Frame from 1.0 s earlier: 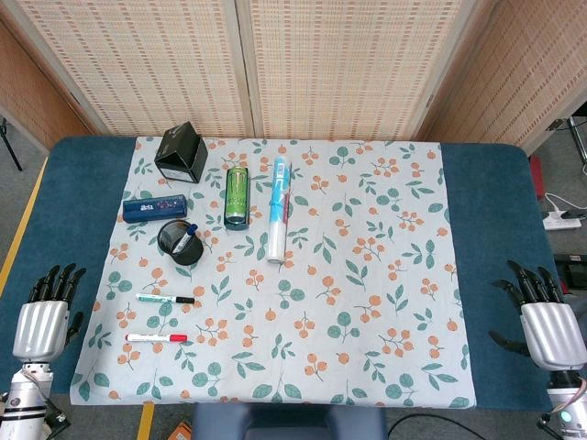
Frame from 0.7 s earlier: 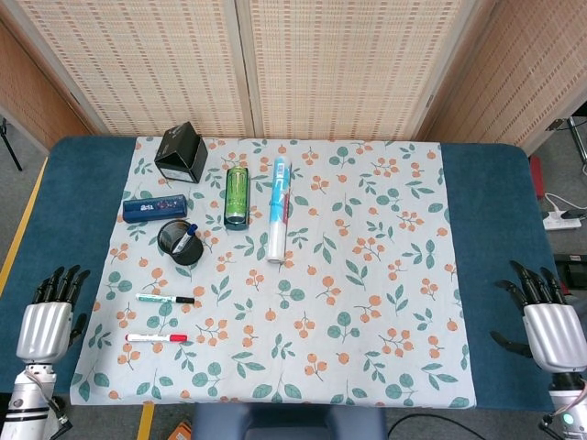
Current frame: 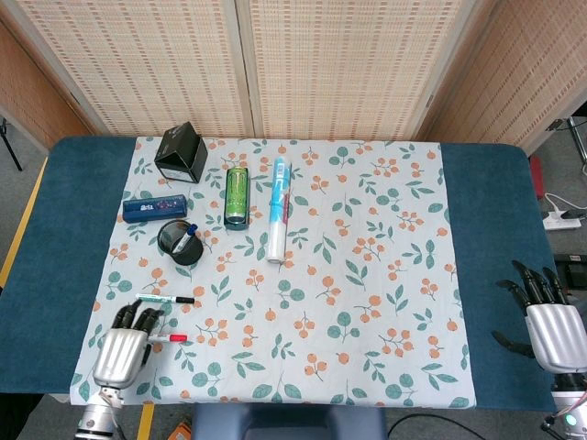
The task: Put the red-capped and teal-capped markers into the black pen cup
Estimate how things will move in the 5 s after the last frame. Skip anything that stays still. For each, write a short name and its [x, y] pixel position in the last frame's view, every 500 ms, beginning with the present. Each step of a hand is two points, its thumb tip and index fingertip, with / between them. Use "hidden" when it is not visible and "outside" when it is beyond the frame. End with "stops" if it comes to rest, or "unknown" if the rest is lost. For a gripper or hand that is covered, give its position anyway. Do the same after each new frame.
red-capped white marker: [156, 338] [156, 338] [155, 342] [149, 326] [147, 269] [164, 231] [175, 238] [179, 247] stops
left robot hand: [150, 344]/[162, 312] [180, 346]/[188, 324] [177, 341]/[181, 324] [170, 330]/[173, 315] [165, 280]/[170, 267] [182, 239]/[186, 224] [183, 239]/[187, 223] [173, 247]/[181, 196] [142, 297]/[151, 273] [165, 311]/[172, 289] [176, 309]/[183, 288]

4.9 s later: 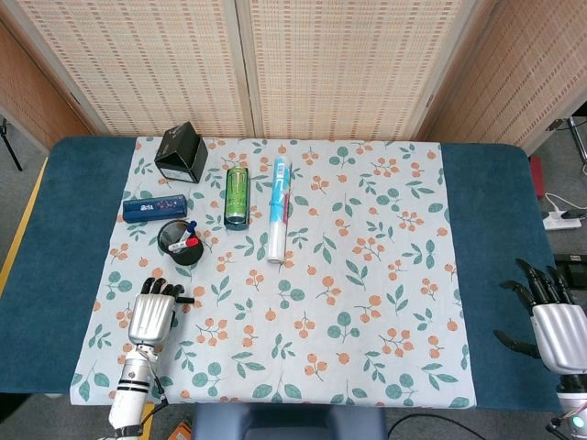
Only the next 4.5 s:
teal marker with black cap: [165, 299] [165, 300] [161, 302] [149, 281] [146, 237] [171, 231] [182, 236] stops
left robot hand: [175, 310]/[182, 289] [178, 306]/[184, 287] [177, 305]/[181, 291] [166, 286]/[169, 274] [165, 244]/[169, 235] [185, 233]/[188, 222] [192, 238]/[196, 220] [180, 254]/[190, 214] [130, 289]/[140, 254] [87, 318]/[91, 271]
right robot hand: [493, 331]/[499, 285] [492, 331]/[497, 285] [492, 331]/[497, 286] [493, 331]/[499, 285] [495, 329]/[501, 284] [496, 328]/[500, 284] [494, 327]/[499, 284] [492, 329]/[497, 285] [487, 333]/[491, 288] [484, 334]/[487, 289]

